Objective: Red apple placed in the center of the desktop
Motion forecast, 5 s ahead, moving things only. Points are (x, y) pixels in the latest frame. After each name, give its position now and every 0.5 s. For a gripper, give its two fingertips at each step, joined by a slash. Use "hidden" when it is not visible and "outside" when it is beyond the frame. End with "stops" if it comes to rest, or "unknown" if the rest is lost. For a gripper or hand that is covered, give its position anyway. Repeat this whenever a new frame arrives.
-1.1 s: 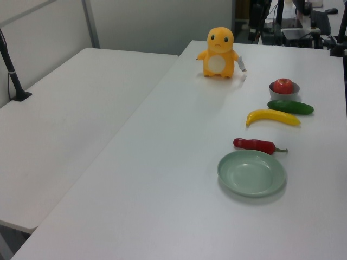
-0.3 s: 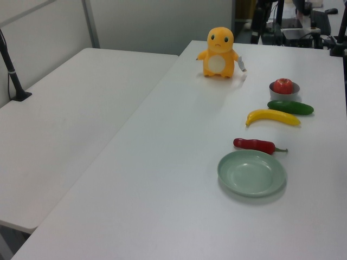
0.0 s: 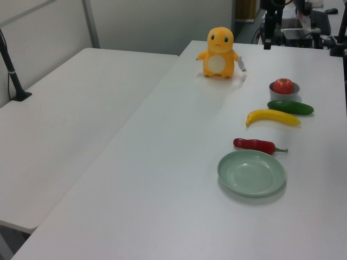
red apple: (282, 88) (282, 88) (282, 88) (282, 88) (283, 88) (283, 88) (283, 72) (276, 48) (253, 48) (224, 73) (207, 103)
gripper: (268, 41)/(267, 50) (284, 50)/(284, 59) (282, 68)/(284, 78) (281, 75)/(285, 88) (282, 80)/(287, 93) (283, 83)/(287, 93) (285, 68)/(288, 78) (280, 38)/(283, 45) (259, 42)/(258, 49) (221, 71)/(215, 79) (211, 99)/(206, 108)

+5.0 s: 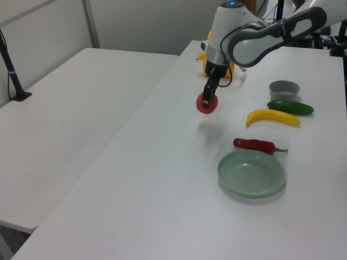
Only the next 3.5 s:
red apple: (207, 102) (208, 116) (205, 119) stops
gripper: (211, 99)/(206, 108) (212, 112)/(207, 122) (213, 110)/(207, 122) (220, 88)/(213, 99) (259, 39)/(250, 47) (282, 23)/(272, 29) (278, 28)/(270, 35) (265, 32)/(260, 41)

